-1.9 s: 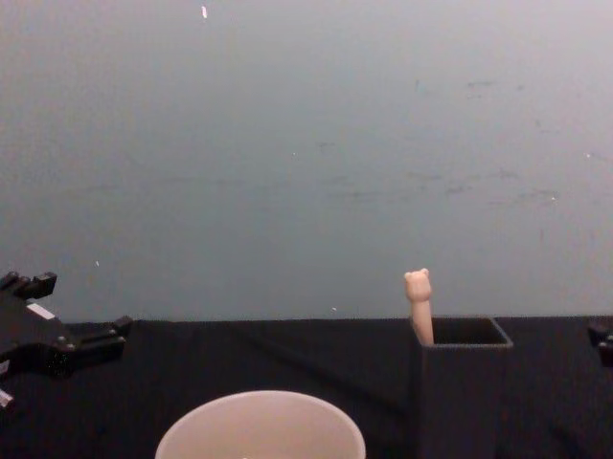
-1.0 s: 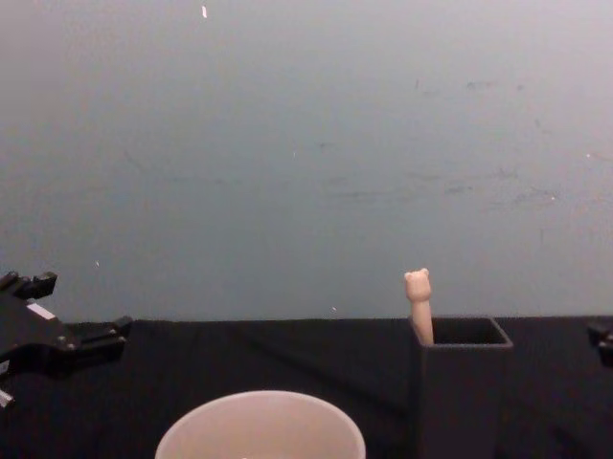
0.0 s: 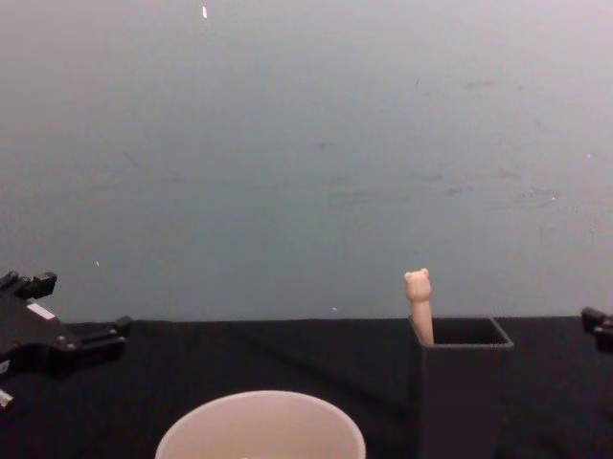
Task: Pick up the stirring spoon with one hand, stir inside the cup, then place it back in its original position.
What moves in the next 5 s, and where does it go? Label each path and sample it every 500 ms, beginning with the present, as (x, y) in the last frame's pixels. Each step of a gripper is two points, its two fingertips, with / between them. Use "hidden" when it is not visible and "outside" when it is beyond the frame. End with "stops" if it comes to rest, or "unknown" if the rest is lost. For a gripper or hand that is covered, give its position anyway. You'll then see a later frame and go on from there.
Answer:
spoon with pink bear handle: (428, 363) (428, 363) (428, 363) (428, 363) (428, 363) (428, 363) (428, 363) (428, 363) (428, 363) (430, 361) (426, 343)
robot's right gripper: (593, 317)/outside (558, 277)/outside (480, 276)/(542, 251) (423, 311)/(482, 283) (395, 311)/(453, 278) (385, 318)/(442, 287) (381, 321)/(438, 290) (386, 317)/(432, 292) (401, 309)/(421, 299) (408, 307)/(418, 301) (405, 287)/(416, 281)

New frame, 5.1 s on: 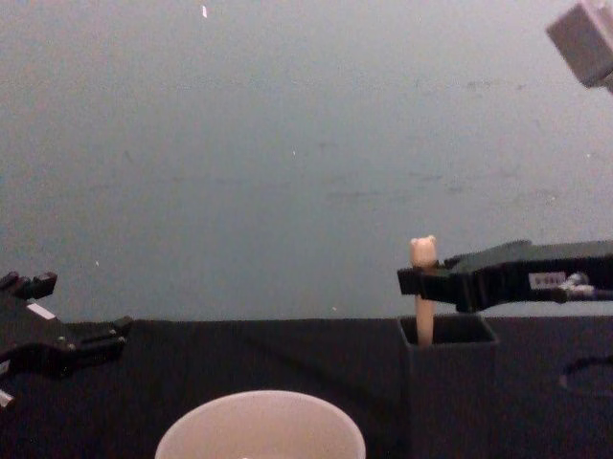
spoon with pink bear handle: (425, 337) (444, 273) (427, 238) (400, 210) (367, 198) (311, 247) (276, 304) (275, 364) (278, 395) (280, 404) (302, 406)
robot's right gripper: (406, 278)/(417, 273) (431, 212)/(442, 207) (458, 144)/(470, 139) (452, 95)/(465, 90) (353, 123)/(366, 117) (285, 165)/(299, 157) (268, 235)/(281, 226) (266, 300)/(279, 290) (267, 335)/(280, 324) (269, 340)/(282, 329) (287, 336)/(300, 324)

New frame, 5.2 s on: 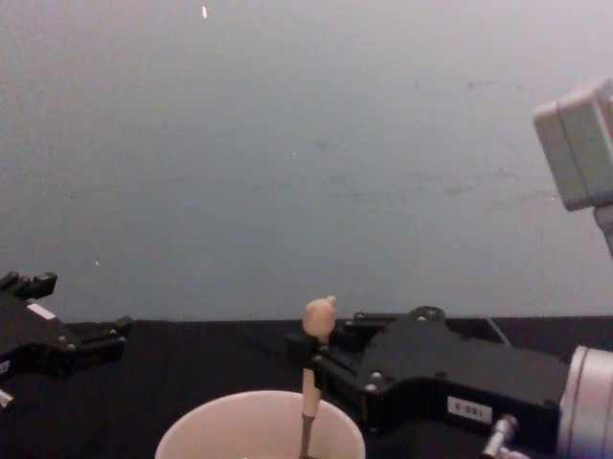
spoon with pink bear handle: (310, 406) (314, 419) (280, 437) (253, 435) (263, 421) (291, 407) (305, 418) (283, 427) (258, 426) (260, 399) (283, 394)
robot's right gripper: (298, 341)/(310, 330) (303, 350)/(316, 337) (268, 372)/(282, 358) (230, 376)/(244, 362) (242, 347)/(256, 334) (278, 341)/(291, 330) (295, 350)/(308, 338) (272, 369)/(285, 356) (239, 359)/(254, 346) (245, 333)/(259, 321) (268, 329)/(281, 318)

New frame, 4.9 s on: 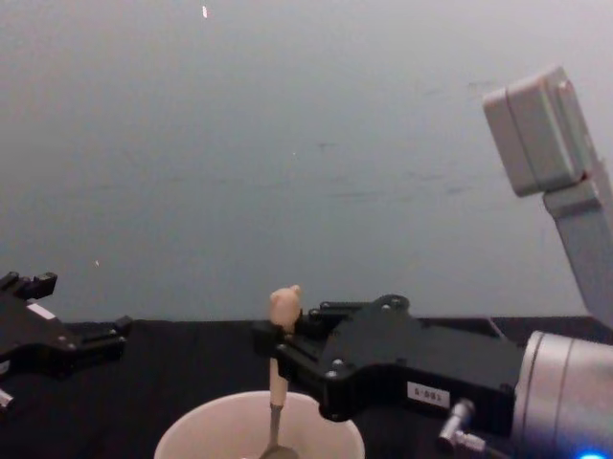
spoon with pink bear handle: (278, 395) (300, 398) (299, 420) (266, 436) (248, 424) (268, 405) (285, 384) (301, 315) (341, 243) (407, 218) (460, 207)
robot's right gripper: (264, 331)/(277, 320) (290, 330)/(303, 318) (288, 358)/(301, 345) (251, 370)/(265, 356) (231, 359)/(246, 346) (253, 342)/(267, 330) (269, 334)/(282, 322) (286, 248)/(299, 239) (339, 140)/(352, 133) (419, 114)/(432, 107) (466, 137)/(480, 130)

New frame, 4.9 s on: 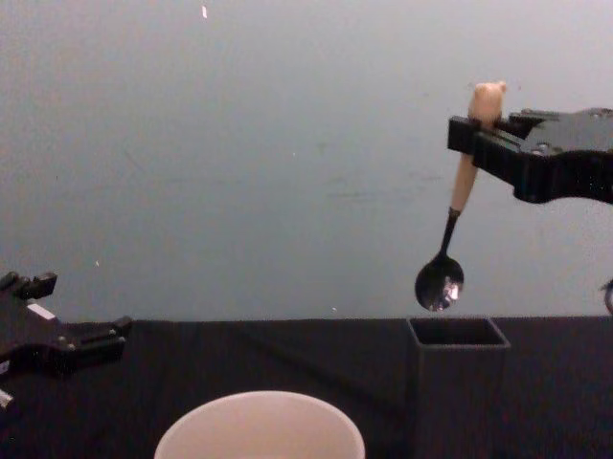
spoon with pink bear handle: (460, 197) (462, 247) (465, 297) (466, 339) (464, 352) (462, 364) (456, 372) (436, 365) (427, 365) stops
robot's right gripper: (461, 131)/(475, 124) (468, 168)/(482, 162) (469, 228)/(483, 223) (461, 276)/(474, 271) (457, 300)/(470, 294) (457, 309)/(470, 303) (447, 309)/(475, 298) (430, 316)/(489, 291) (425, 317)/(495, 288) (514, 210)/(596, 189) (525, 354)/(602, 327)

